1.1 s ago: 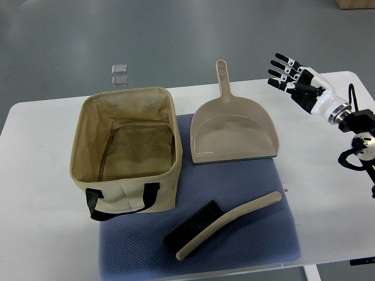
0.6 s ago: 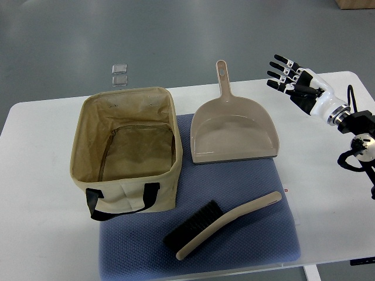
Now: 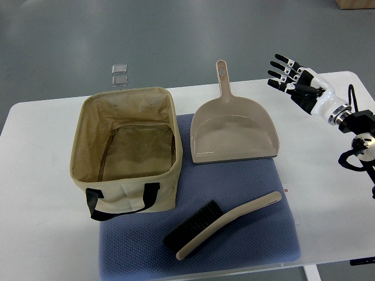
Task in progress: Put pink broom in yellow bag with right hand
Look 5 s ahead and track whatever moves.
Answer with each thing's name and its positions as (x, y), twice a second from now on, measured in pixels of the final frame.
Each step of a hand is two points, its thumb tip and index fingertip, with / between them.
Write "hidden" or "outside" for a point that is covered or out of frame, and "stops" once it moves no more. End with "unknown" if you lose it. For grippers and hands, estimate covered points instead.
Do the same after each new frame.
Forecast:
pink hand broom with black bristles: (215, 224) (215, 224) (215, 224) (215, 224) (215, 224) (215, 224) (215, 224) (219, 213) (223, 167) (226, 103) (195, 85)
white and black robot hand: (287, 90)/(268, 82) (288, 89)/(267, 83) (270, 138)/(239, 115) (253, 188)/(212, 149) (257, 199)/(218, 171) (260, 211)/(225, 193) (257, 215)/(233, 208) (252, 196)/(237, 191) (256, 144)/(242, 139) (262, 78)/(249, 73) (232, 58)/(218, 52)

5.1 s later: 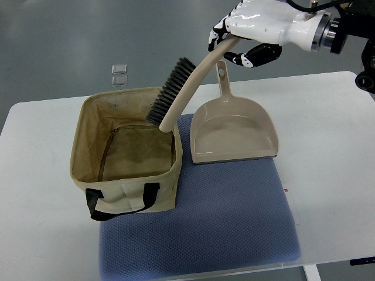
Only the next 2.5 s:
pink hand broom with black bristles: (187, 84) (162, 125) (150, 134) (139, 136) stops
white and black robot hand: (224, 56)/(210, 50) (204, 81)/(186, 69) (229, 73)/(221, 56) (263, 56)/(270, 37) (278, 67)/(291, 50) (280, 74)/(295, 60)

